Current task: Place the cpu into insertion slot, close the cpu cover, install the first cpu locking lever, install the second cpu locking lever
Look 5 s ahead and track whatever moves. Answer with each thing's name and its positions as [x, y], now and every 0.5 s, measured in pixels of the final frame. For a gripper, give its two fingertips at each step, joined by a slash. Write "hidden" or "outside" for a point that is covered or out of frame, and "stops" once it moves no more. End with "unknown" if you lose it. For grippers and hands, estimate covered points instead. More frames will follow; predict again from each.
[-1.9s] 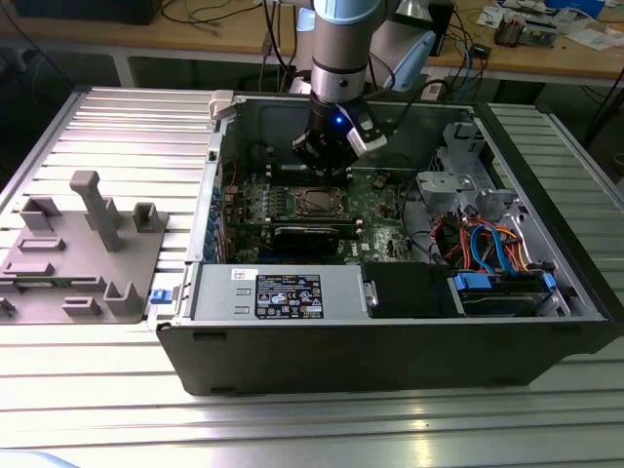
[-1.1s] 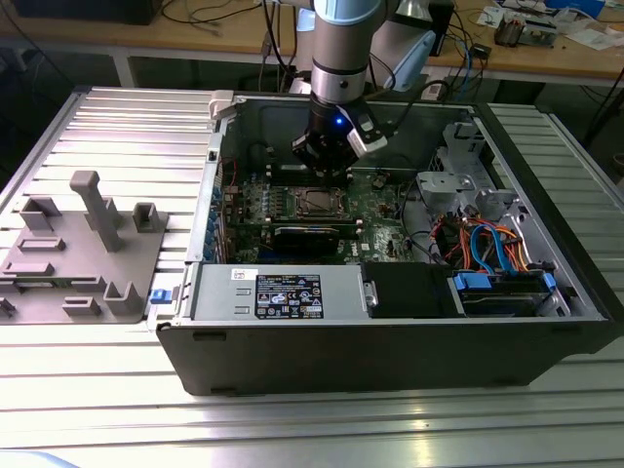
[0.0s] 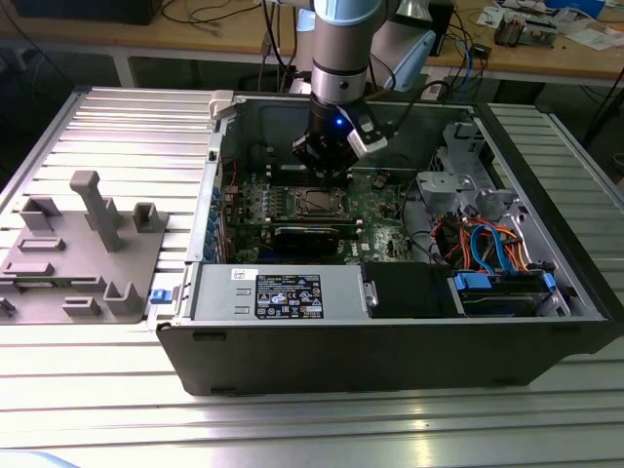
gripper: [325, 184]/[325, 184] [325, 187]/[325, 187] [326, 190]/[325, 190] [326, 192]/[326, 192] [327, 195]/[326, 195] [327, 197]/[327, 197] [327, 196]/[327, 196] stops

